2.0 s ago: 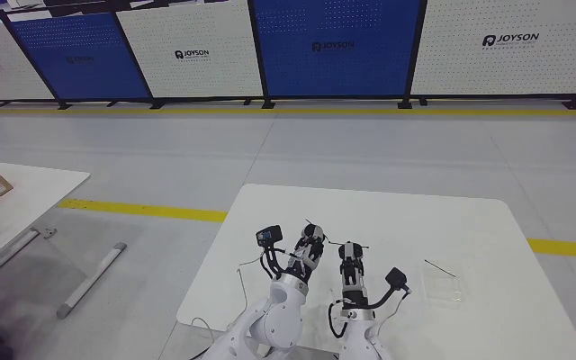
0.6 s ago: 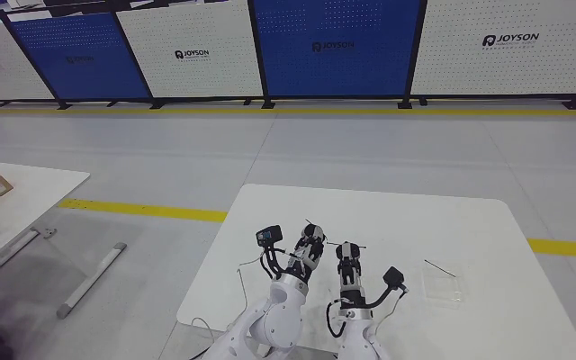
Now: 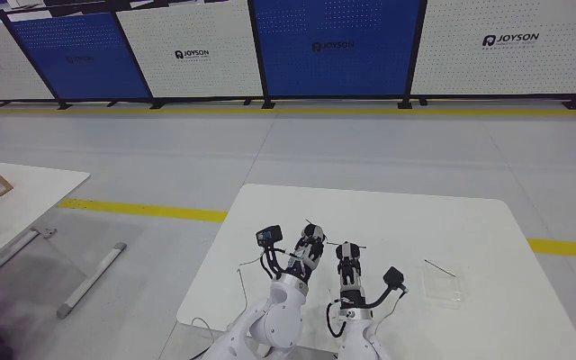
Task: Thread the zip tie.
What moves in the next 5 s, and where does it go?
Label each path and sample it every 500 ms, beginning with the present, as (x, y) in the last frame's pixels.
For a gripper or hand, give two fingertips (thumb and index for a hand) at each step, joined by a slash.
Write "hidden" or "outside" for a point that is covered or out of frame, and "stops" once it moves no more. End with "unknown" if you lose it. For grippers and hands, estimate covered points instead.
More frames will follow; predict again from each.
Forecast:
robot's left gripper: (321, 225)/(321, 225) (323, 226)/(323, 225) (324, 224)/(324, 224) (326, 227)/(327, 227) (324, 228)/(324, 228) (324, 228)/(325, 228) (324, 226)/(324, 226) (323, 227)/(324, 227) (326, 227)/(326, 226) (324, 230)/(329, 227) (325, 234)/(334, 231)

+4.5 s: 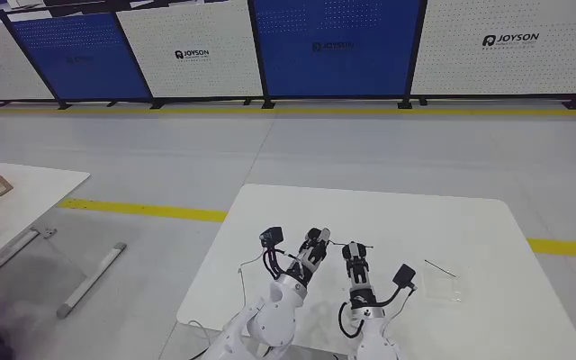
robot's left gripper: (324, 230)/(329, 227) (325, 234)/(334, 231) (329, 237)/(337, 235) (334, 237)/(334, 237) (335, 239)/(336, 239) (334, 238)/(334, 238) (325, 238)/(340, 234) (334, 235)/(334, 235) stops
robot's right gripper: (351, 242)/(351, 242) (351, 241)/(351, 241) (352, 241)/(352, 241) (353, 241)/(353, 241) (350, 241)/(350, 241) (348, 241)/(348, 241) (350, 241)/(350, 241) (350, 241)/(350, 242) (347, 240)/(347, 242) (358, 240)/(358, 255) (357, 240)/(357, 243)

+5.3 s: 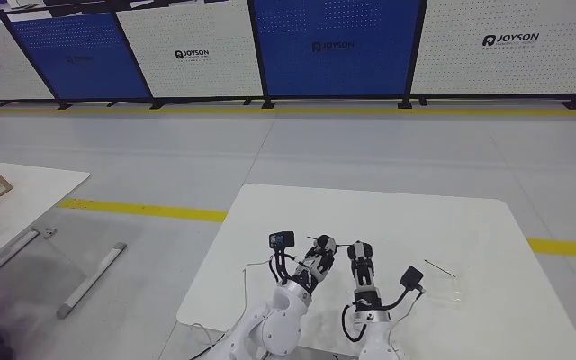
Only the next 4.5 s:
black zip tie: (324, 241) (323, 242) (324, 240) (320, 238) (318, 237) (318, 237) (319, 237) (318, 237) (310, 231) (306, 227)
black zip tie: (347, 245) (344, 246) (343, 247) (344, 246) (344, 246) (344, 246) (345, 246) (343, 244) (336, 233) (332, 225)
robot's left gripper: (335, 237)/(335, 237) (336, 237)/(336, 237) (319, 240)/(342, 236) (316, 236)/(337, 231) (321, 231)/(329, 229) (322, 231)/(326, 230) (325, 234)/(328, 233) (329, 236)/(329, 236) (318, 229)/(318, 229) (310, 222)/(311, 222)
robot's right gripper: (357, 241)/(357, 241) (349, 241)/(349, 241) (350, 242)/(350, 243) (351, 243)/(351, 243) (352, 242)/(352, 243) (353, 242)/(353, 243) (352, 242)/(352, 243) (353, 242)/(353, 242) (355, 246)/(357, 262) (337, 252)/(359, 263)

